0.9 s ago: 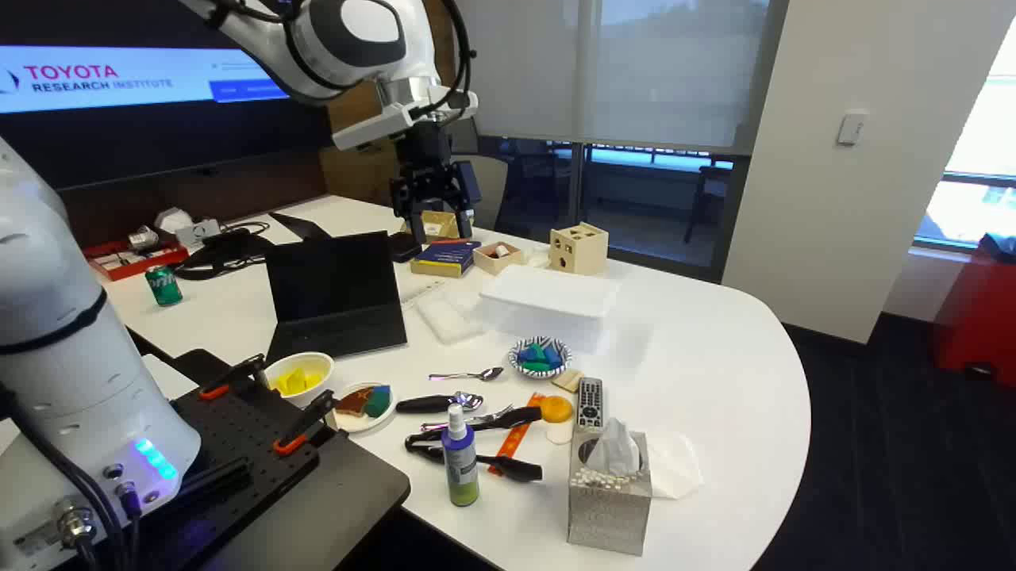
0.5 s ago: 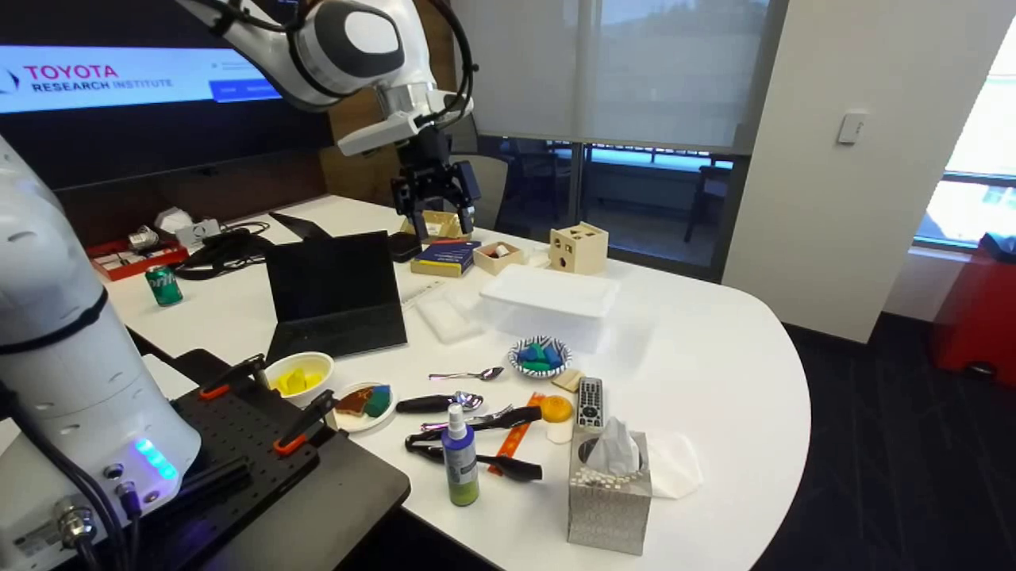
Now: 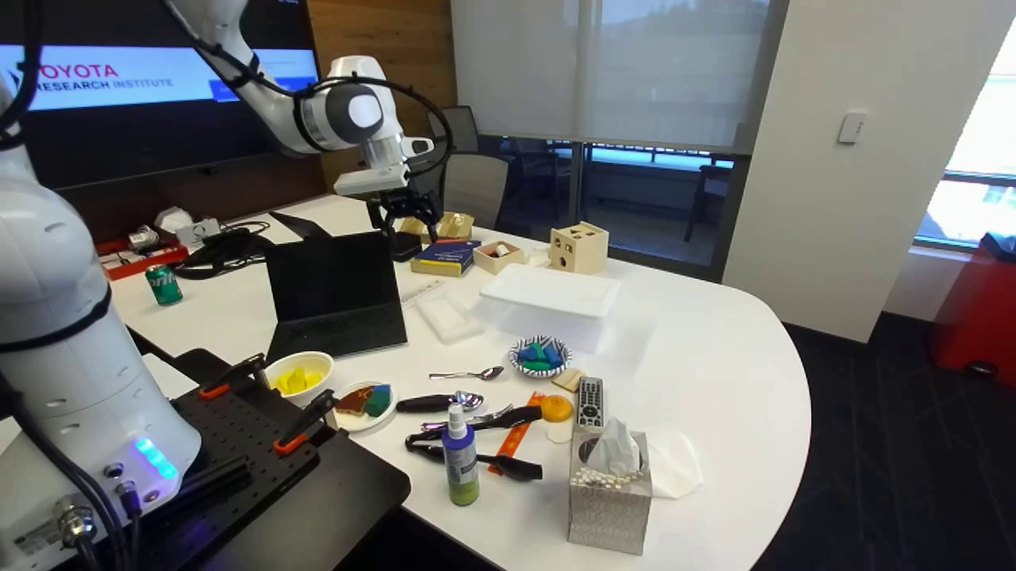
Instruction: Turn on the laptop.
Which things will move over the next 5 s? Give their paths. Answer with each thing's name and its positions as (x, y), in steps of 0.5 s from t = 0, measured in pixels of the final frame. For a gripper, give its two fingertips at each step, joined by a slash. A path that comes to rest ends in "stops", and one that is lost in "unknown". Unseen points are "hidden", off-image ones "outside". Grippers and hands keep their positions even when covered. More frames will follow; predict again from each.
gripper: (435, 241)/(398, 245) (403, 254)/(370, 258) (390, 277)/(367, 278) (385, 290)/(380, 290) (385, 293)/(384, 293) (385, 298)/(385, 298) (389, 301)/(389, 301) (391, 303)/(391, 303) (392, 303)/(391, 303) (398, 303)/(397, 303) (404, 294)/(389, 293)

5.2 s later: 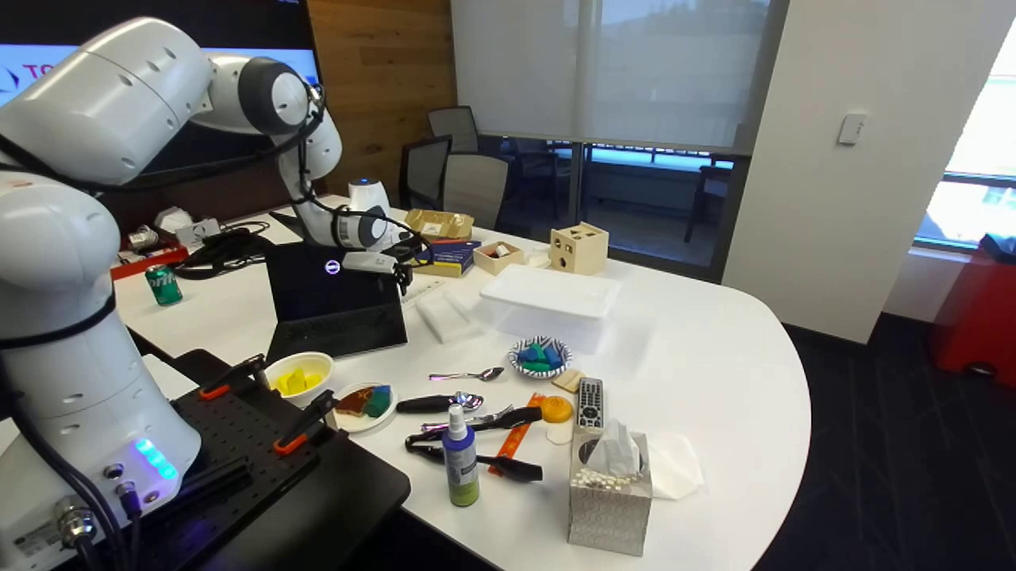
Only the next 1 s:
gripper: (404, 292)/(383, 290) (400, 285)/(371, 285) (395, 278)/(364, 279)

